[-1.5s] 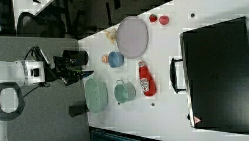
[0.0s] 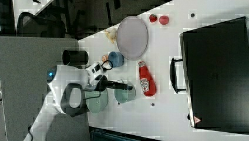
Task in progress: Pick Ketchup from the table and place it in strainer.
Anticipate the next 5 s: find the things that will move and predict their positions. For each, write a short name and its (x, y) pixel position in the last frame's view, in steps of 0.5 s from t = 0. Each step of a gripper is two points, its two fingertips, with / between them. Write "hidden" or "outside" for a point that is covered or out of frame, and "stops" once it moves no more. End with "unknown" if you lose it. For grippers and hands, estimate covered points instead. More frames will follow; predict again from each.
red ketchup bottle: (147, 79) (147, 79) (147, 80) (138, 78) (127, 75) (115, 77) (102, 85) (90, 94) (87, 98) (96, 98) (96, 98)
black robot gripper: (132, 88)/(128, 86) (139, 81)/(135, 80) (150, 83)/(145, 82) (144, 83)/(139, 82) (134, 82)/(129, 81) (122, 84)/(117, 83) (107, 92)/(104, 91) (93, 100)/(90, 98) (86, 102)/(82, 99) (87, 99)/(79, 93) (93, 99)/(86, 87)

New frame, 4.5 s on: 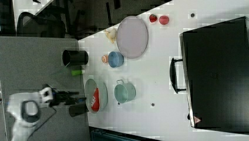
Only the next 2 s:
black robot gripper: (86, 99)/(79, 93) (93, 99)/(86, 87) (99, 99)/(92, 82) (100, 99)/(93, 80) (96, 99)/(89, 81)

